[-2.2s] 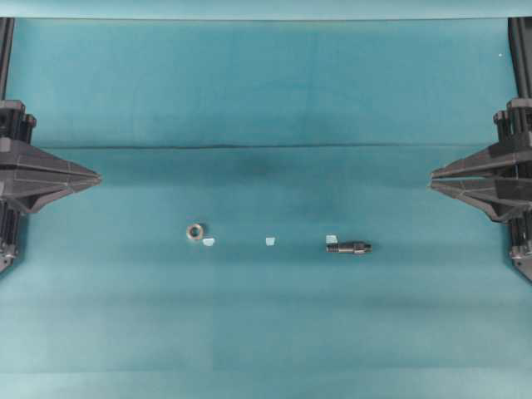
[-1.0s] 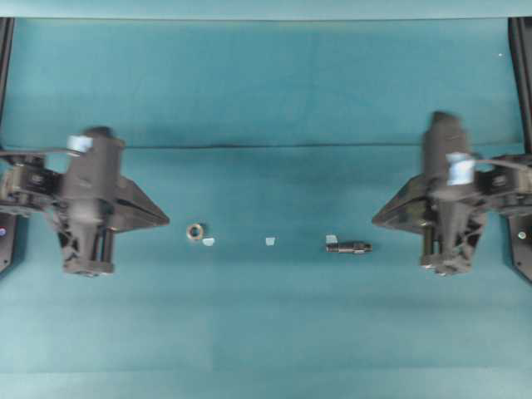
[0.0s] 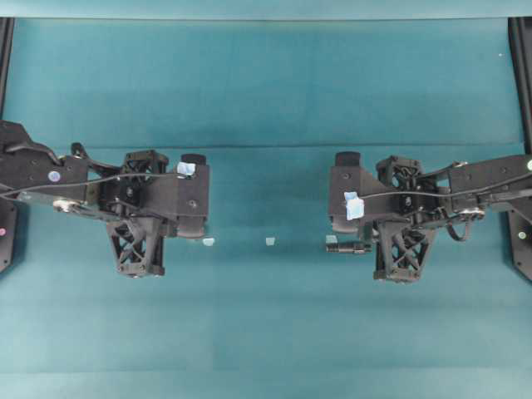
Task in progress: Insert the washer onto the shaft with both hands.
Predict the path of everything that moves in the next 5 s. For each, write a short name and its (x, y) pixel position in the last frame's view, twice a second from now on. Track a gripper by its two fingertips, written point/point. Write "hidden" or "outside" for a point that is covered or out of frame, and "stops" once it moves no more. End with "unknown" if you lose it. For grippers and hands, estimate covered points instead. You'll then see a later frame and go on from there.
robot's left gripper: (189, 229)/(189, 230) (194, 228)/(193, 229) (195, 228)/(195, 229) (197, 221)/(195, 240) (197, 210)/(191, 251) (194, 212)/(188, 252) (199, 215)/(196, 254) stops
robot's right gripper: (362, 235)/(362, 235) (364, 238)/(364, 238) (363, 239)/(363, 239) (358, 251)/(358, 239) (364, 274)/(357, 224) (355, 267)/(352, 218) (355, 269)/(352, 219) stops

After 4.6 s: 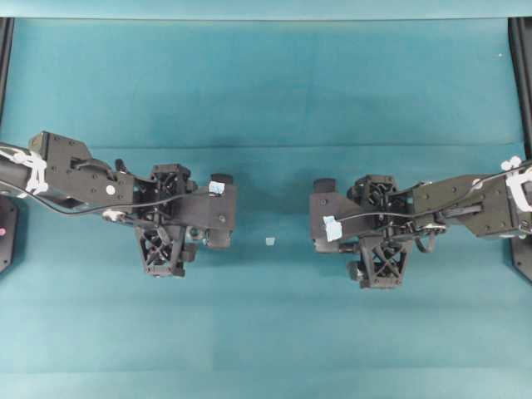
robot's left gripper: (202, 216)/(199, 254) (202, 216)/(200, 254) (203, 215)/(201, 254) (204, 215)/(201, 254) (204, 215)/(201, 254) (205, 216)/(203, 253) (204, 227)/(203, 245) stops
robot's right gripper: (352, 270)/(350, 222) (352, 271)/(349, 222) (357, 271)/(355, 222) (363, 270)/(360, 222) (365, 270)/(362, 222) (365, 268)/(362, 224) (364, 253)/(363, 242) stops

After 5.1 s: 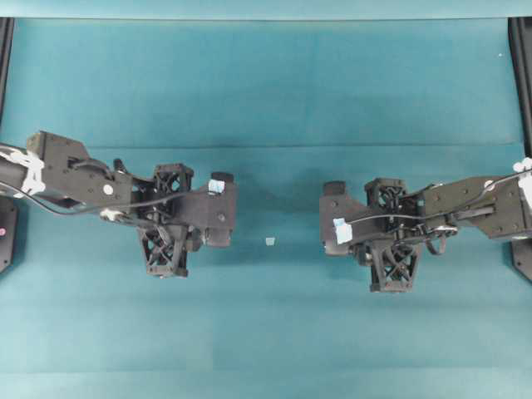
silver metal washer: (197, 229) (206, 227) (216, 224) (225, 221) (235, 225) (244, 235) (256, 239) (264, 240) (265, 244) (269, 247) (273, 249)
dark threaded metal shaft: (349, 248) (340, 244) (331, 243) (323, 245) (316, 250) (311, 253) (305, 254) (296, 254) (292, 254) stops
robot's left gripper: (207, 224)/(206, 243) (212, 220)/(211, 239) (224, 214)/(224, 234) (235, 207)/(236, 227) (237, 214)/(237, 235) (247, 220)/(248, 239) (260, 230)/(260, 249) (267, 230)/(267, 249) (268, 233)/(268, 253) (269, 235)/(270, 255) (276, 237)/(277, 257)
robot's right gripper: (362, 250)/(362, 245) (355, 246)/(355, 241) (342, 244)/(342, 239) (338, 247)/(338, 242) (327, 256)/(327, 251) (324, 258)/(324, 254) (319, 258)/(319, 253) (307, 259)/(307, 254) (304, 258)/(304, 254) stops

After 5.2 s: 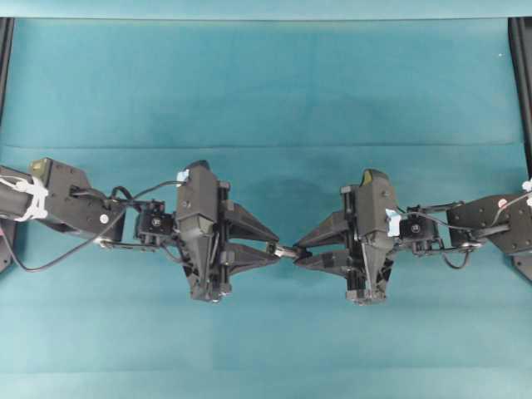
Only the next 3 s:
silver metal washer: (275, 250) (282, 252) (286, 252) (292, 253) stops
robot's left gripper: (278, 239)/(278, 258) (286, 240)/(287, 259) (288, 241)/(288, 260) (296, 242)/(297, 262) (297, 243)/(298, 262) (294, 232)/(297, 276) (295, 229)/(296, 277)

